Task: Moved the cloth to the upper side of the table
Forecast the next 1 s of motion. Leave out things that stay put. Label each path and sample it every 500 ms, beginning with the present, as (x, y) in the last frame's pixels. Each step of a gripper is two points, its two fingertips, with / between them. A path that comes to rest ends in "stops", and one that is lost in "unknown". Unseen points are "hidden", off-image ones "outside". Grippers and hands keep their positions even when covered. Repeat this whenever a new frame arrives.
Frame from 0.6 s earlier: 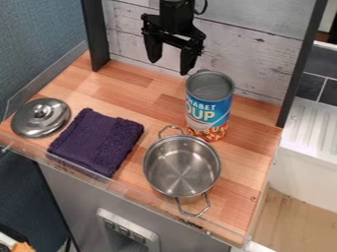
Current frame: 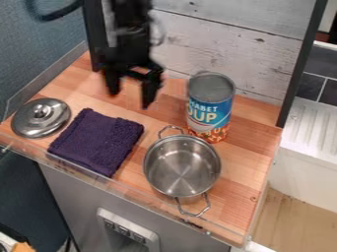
purple cloth: (96, 141) (96, 141) (103, 130)
black robot gripper: (114, 95)/(145, 108) (87, 128)/(118, 140) (86, 127)/(115, 140)

